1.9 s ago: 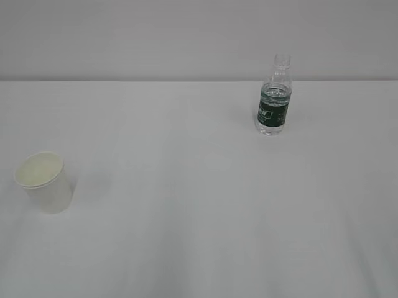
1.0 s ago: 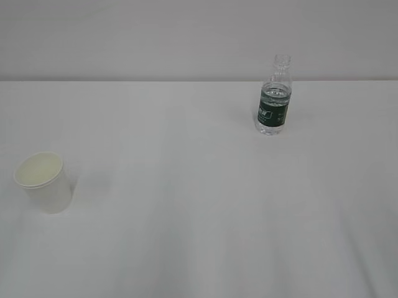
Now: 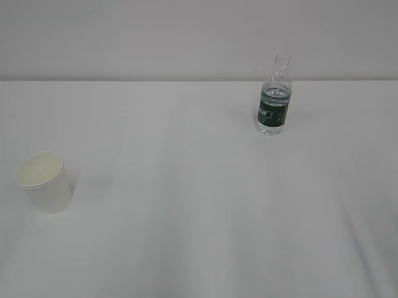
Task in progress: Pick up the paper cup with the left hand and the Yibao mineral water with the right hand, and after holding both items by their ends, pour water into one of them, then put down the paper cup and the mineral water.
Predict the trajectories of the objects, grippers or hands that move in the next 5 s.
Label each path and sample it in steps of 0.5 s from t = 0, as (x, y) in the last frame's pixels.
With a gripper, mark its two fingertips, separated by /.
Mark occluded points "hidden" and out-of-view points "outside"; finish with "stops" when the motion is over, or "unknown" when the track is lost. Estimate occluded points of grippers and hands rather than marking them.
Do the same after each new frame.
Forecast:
robot's right gripper: outside outside outside outside (371, 137)/outside (340, 138)/(381, 122) (322, 134)/(360, 123) (324, 153)/(362, 144) (330, 163)/(367, 155) (315, 185)/(351, 176) (306, 163)/(345, 154)

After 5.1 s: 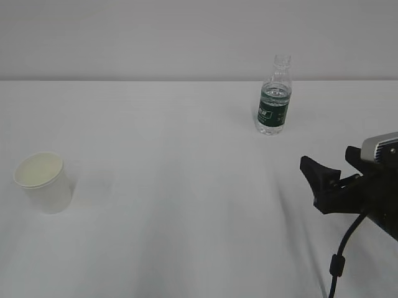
robot's right gripper: (305, 164)/(345, 154) (308, 163)/(344, 154) (305, 163)/(345, 154) (294, 164)/(332, 157) (283, 154)/(320, 147) (277, 149)/(313, 144) (283, 138)/(319, 134) (279, 130)/(315, 125) (270, 137)/(304, 132) (264, 135)/(297, 130) (263, 130)/(295, 125)

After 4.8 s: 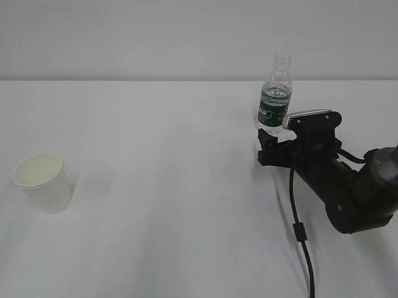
robot's right gripper: (263, 134)/(295, 128) (263, 124)/(295, 118) (267, 122)/(299, 117) (272, 120)/(304, 115) (267, 118)/(298, 112) (263, 124)/(292, 117) (267, 115)/(295, 109) (263, 115)/(290, 109) (260, 115)/(286, 109) (258, 113)/(284, 107) (257, 111)/(282, 105)

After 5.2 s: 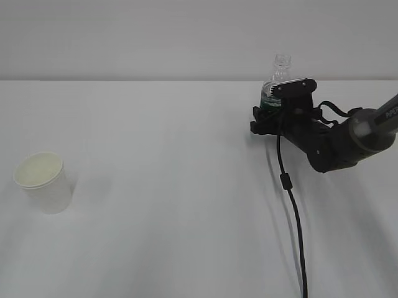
clear water bottle with green label: (275, 100) (275, 100) (275, 99) (274, 95) (275, 81) (277, 74) (278, 72) (278, 73) (276, 72) (284, 69) (299, 65)
robot's right gripper: (258, 111)/(282, 106) (260, 110)/(280, 106) (261, 110)/(280, 106) (260, 108)/(279, 103) (262, 96)/(282, 91) (265, 88)/(285, 82) (265, 88)/(285, 83) (265, 88)/(285, 83) (264, 89)/(283, 83) (269, 89)/(290, 83) (280, 83)/(302, 77)

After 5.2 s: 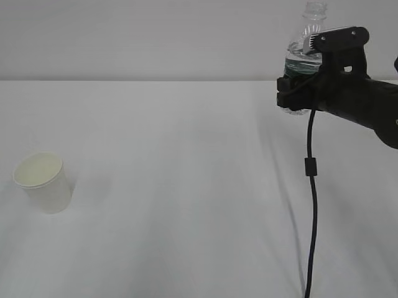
clear water bottle with green label: (304, 64) (322, 66) (340, 67) (354, 69) (354, 72) (354, 73) (354, 73) (353, 73) (352, 74) stops
robot's left gripper: outside outside outside outside outside outside outside outside outside outside/(20, 219) outside/(34, 225)
robot's right gripper: (284, 83)/(307, 78) (299, 86)/(324, 81) (316, 84)/(344, 77) (324, 93)/(351, 86) (323, 95)/(351, 87) (323, 95)/(351, 87) (323, 94)/(351, 87) (322, 95)/(350, 87) (320, 96)/(347, 88) (321, 99)/(347, 91) (320, 102)/(346, 93)

